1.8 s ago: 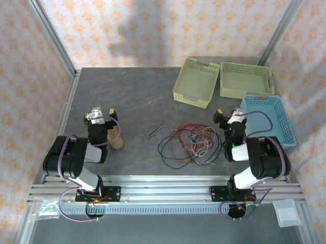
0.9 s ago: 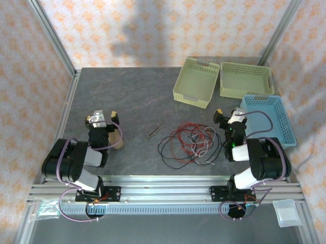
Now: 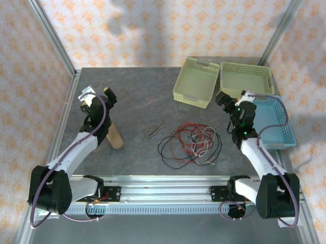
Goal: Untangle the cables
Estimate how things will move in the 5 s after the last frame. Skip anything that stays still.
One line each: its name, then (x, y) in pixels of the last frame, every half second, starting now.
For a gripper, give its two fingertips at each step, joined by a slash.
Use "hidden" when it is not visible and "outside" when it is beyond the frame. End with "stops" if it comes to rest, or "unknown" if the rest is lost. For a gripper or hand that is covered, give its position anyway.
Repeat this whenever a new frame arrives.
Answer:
green plastic basket: (196, 82) (196, 82) (196, 82) (196, 82) (186, 84) (156, 85) (147, 85) (151, 84) stops
robot's left gripper: (88, 101)/(105, 90) (106, 95)/(123, 87) (142, 94)/(160, 91) (156, 98)/(173, 95) (140, 98)/(158, 94) (118, 105)/(135, 97) (119, 100)/(136, 93) (163, 88)/(180, 88) (190, 92)/(207, 95) (198, 93)/(215, 97) (210, 88)/(226, 93)
robot's right gripper: (223, 92)/(238, 99) (220, 86)/(234, 96) (209, 86)/(221, 91) (210, 91)/(214, 92) (202, 92)/(202, 92) (166, 90)/(166, 90) (159, 88)/(168, 90) (212, 69)/(221, 73) (241, 80)/(250, 89) (256, 83)/(266, 97) (258, 85)/(267, 99)

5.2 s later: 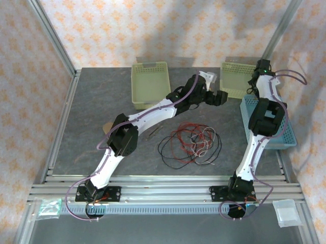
green plastic basket: (247, 80) (246, 81) (240, 83) (215, 87) (197, 92) (189, 92) stops
blue plastic basket: (267, 121) (267, 120) (266, 119) (256, 110) (242, 95) (233, 87) stops
robot's left gripper: (210, 89)/(226, 94) (209, 91)/(224, 96) (204, 95)/(219, 99) (187, 91)/(202, 94) (174, 88)/(190, 90) (173, 90)/(189, 92) (186, 88)/(204, 93) (196, 98)/(212, 104) (185, 98)/(201, 102) (179, 91)/(196, 95) (174, 92)/(190, 92)
robot's right gripper: (256, 87)/(265, 100) (254, 92)/(259, 99) (254, 94)/(256, 98) (237, 93)/(239, 95) (213, 86)/(216, 86) (196, 79)/(206, 80) (220, 77)/(230, 82) (230, 87)/(240, 99) (224, 82)/(238, 88) (224, 93)/(235, 87) (223, 102)/(231, 94)

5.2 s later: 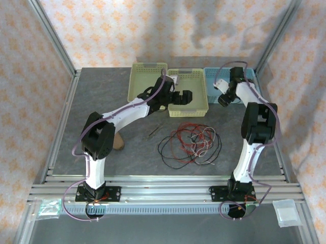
green plastic basket: (148, 85) (148, 85) (148, 85) (140, 85) (133, 84) (133, 84) (133, 84) (133, 88) stops
green plastic basket: (187, 92) (188, 92) (188, 92) (179, 92) (172, 93) (172, 93) stops
blue plastic basket: (231, 85) (244, 90) (242, 86) (228, 90) (216, 93) (214, 93) (212, 93) (207, 84) (206, 82) stops
robot's left gripper: (174, 95)/(190, 95) (174, 95)/(190, 95) (172, 98)/(188, 98) (162, 94)/(178, 93) (158, 95)/(174, 94) (131, 81)/(142, 78) (133, 94)/(141, 93) (139, 100)/(148, 99) (134, 89)/(147, 88) (131, 106)/(145, 103) (126, 109)/(138, 103)
robot's right gripper: (223, 102)/(230, 95) (226, 100)/(227, 99) (223, 84)/(224, 84) (203, 89)/(205, 89) (198, 83)/(205, 85) (215, 92)/(215, 92) (200, 96)/(200, 96) (190, 84)/(190, 84) (197, 78)/(200, 79) (199, 108)/(199, 108) (182, 119)/(183, 119)

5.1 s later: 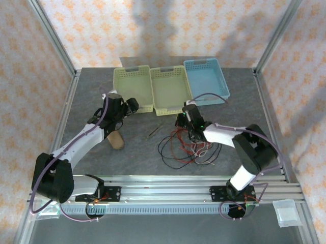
short red cable: (183, 143) (183, 143) (183, 143) (183, 143) (183, 143) (183, 143) (183, 143) (184, 143) (186, 139) (188, 124) (187, 107)
robot's left gripper: (123, 109)/(135, 103) (122, 108)/(134, 102) (122, 108)/(134, 102) (143, 113)/(158, 112) (166, 134)/(179, 135) (169, 140)/(175, 139) (169, 142)/(174, 141) (171, 142)/(173, 142) (176, 134)/(176, 134) (181, 110)/(181, 110) (184, 90)/(184, 90)
robot's right gripper: (180, 116)/(180, 116) (173, 109)/(173, 109) (171, 107)/(171, 107) (185, 101)/(185, 101) (201, 129)/(204, 129) (202, 131)/(204, 131) (199, 127)/(201, 127) (201, 121)/(204, 122) (200, 119)/(209, 121) (199, 112)/(207, 113) (192, 107)/(201, 104)

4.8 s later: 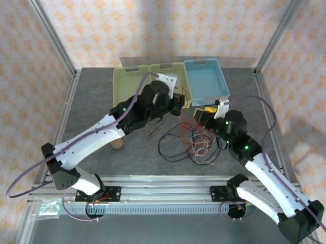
short red cable: (188, 115) (184, 95) (165, 76) (147, 62) (141, 64) (134, 65) (132, 75) (132, 82) (134, 87) (134, 90) (133, 91)
robot's left gripper: (183, 97)/(183, 97) (182, 83)/(182, 83) (172, 69)/(172, 69) (135, 47)/(135, 47) (134, 43)/(134, 43) (126, 52)/(126, 52) (126, 60)/(126, 60) (130, 74)/(130, 74) (130, 81)/(130, 81) (122, 82)/(134, 80) (123, 81)/(140, 78)
robot's right gripper: (197, 109)/(205, 109) (187, 95)/(193, 92) (192, 87)/(194, 87) (182, 97)/(188, 95) (184, 90)/(199, 89) (188, 81)/(205, 83) (177, 81)/(193, 82) (178, 82)/(195, 83) (179, 83)/(196, 84) (181, 86)/(197, 87) (186, 93)/(203, 96)

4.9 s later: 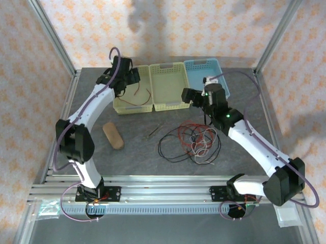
white cable: (200, 144) (200, 144) (200, 144) (200, 144) (200, 144) (201, 143) (202, 131) (213, 115) (226, 98) (237, 77) (233, 81)
white cable: (205, 146) (205, 146) (205, 146) (205, 146) (205, 146) (205, 146) (207, 145) (211, 143) (216, 141) stops
robot's left gripper: (117, 78)/(134, 74) (152, 108)/(165, 108) (172, 131)/(183, 133) (179, 141)/(189, 143) (180, 142)/(190, 144) (185, 141)/(194, 142) (187, 141)/(197, 142) (187, 141)/(197, 143) (187, 141)/(197, 143) (187, 141)/(197, 143) (185, 135)/(196, 138)
robot's right gripper: (186, 91)/(203, 93) (190, 118)/(201, 120) (200, 137)/(207, 138) (205, 141)/(211, 141) (204, 141)/(207, 142) (206, 137)/(206, 137) (206, 113)/(206, 113) (223, 86)/(223, 86) (245, 70)/(245, 70) (271, 50)/(271, 50) (260, 44)/(260, 44)

